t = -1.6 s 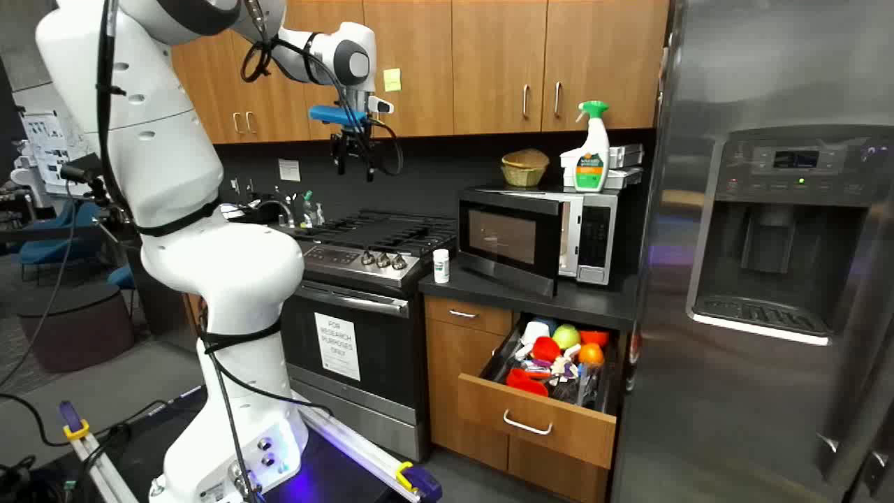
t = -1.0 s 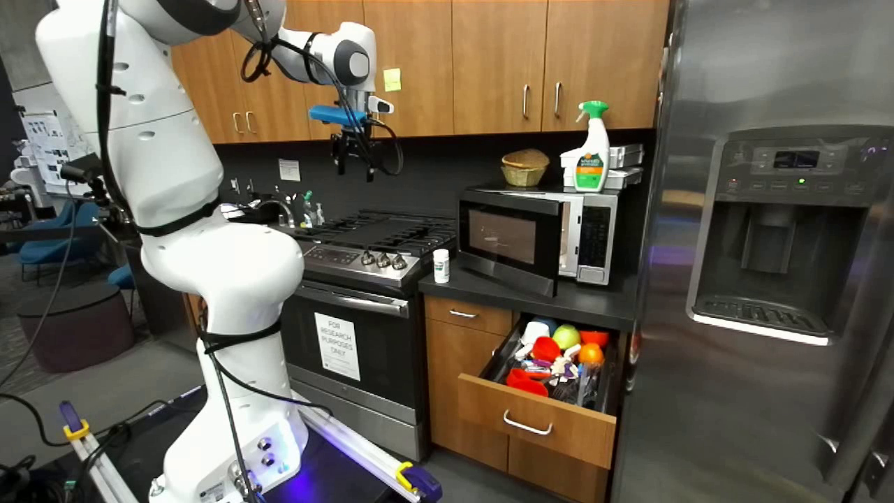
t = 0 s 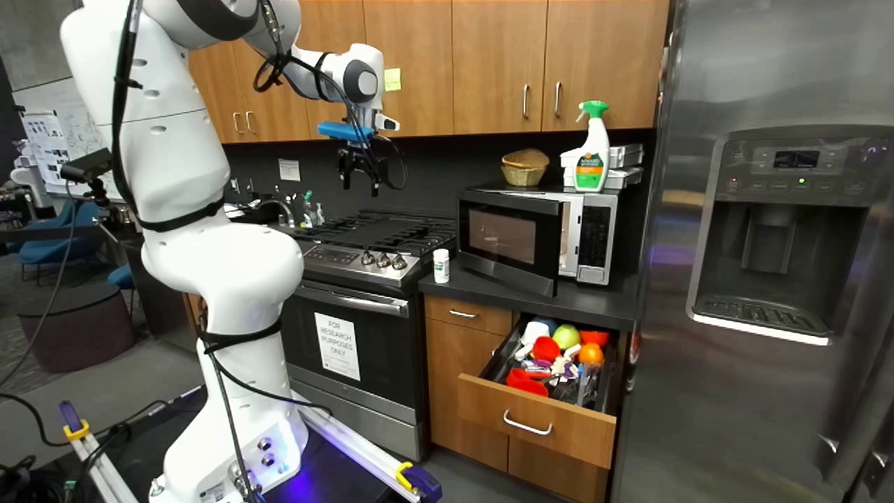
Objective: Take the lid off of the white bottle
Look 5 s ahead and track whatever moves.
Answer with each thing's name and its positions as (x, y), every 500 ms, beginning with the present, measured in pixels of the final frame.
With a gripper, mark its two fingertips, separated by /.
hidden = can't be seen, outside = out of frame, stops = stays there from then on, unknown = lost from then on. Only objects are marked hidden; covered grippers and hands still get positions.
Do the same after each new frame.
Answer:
gripper: (375, 197)/(349, 191) (385, 215)/(360, 209) (399, 225)/(374, 220) (406, 231)/(381, 227) (412, 236)/(387, 232) (425, 237)/(400, 234) (434, 236)/(410, 233) (427, 248)/(403, 245) (438, 245)/(415, 244) (444, 246)/(421, 245) (447, 249)/(424, 248)

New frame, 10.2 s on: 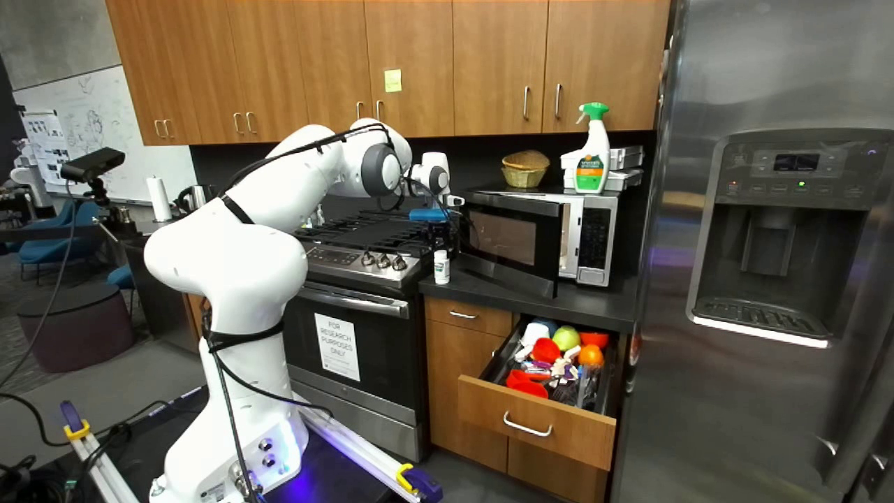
white bottle lid: (440, 253) (440, 253) (439, 249) (437, 246) (433, 243) (428, 240) (423, 240) (417, 240) (413, 241) stops
gripper: (449, 256)/(436, 255) (448, 255)/(435, 254) (448, 250)/(434, 249) (446, 247)/(433, 247) (443, 245)/(430, 244) (437, 243)/(424, 242) (433, 243)/(420, 242) (426, 243)/(413, 242) (421, 243)/(408, 243) stops

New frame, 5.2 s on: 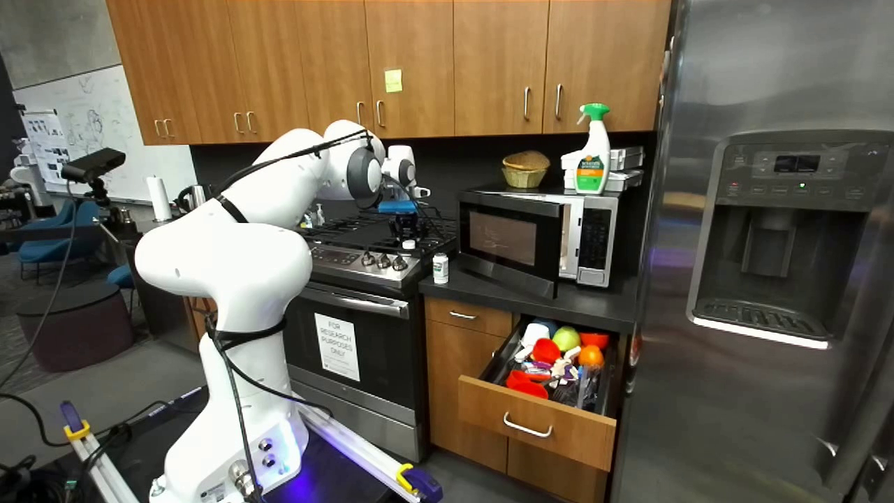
gripper: (417, 245)/(404, 245) (418, 243)/(405, 243) (418, 245)/(405, 245) (418, 243)/(405, 243) (421, 242)/(404, 242) (424, 237)/(402, 237) (423, 235)/(401, 235) (422, 233)/(400, 233) (424, 220)/(402, 219) (411, 225)/(388, 222) (399, 228)/(376, 225)

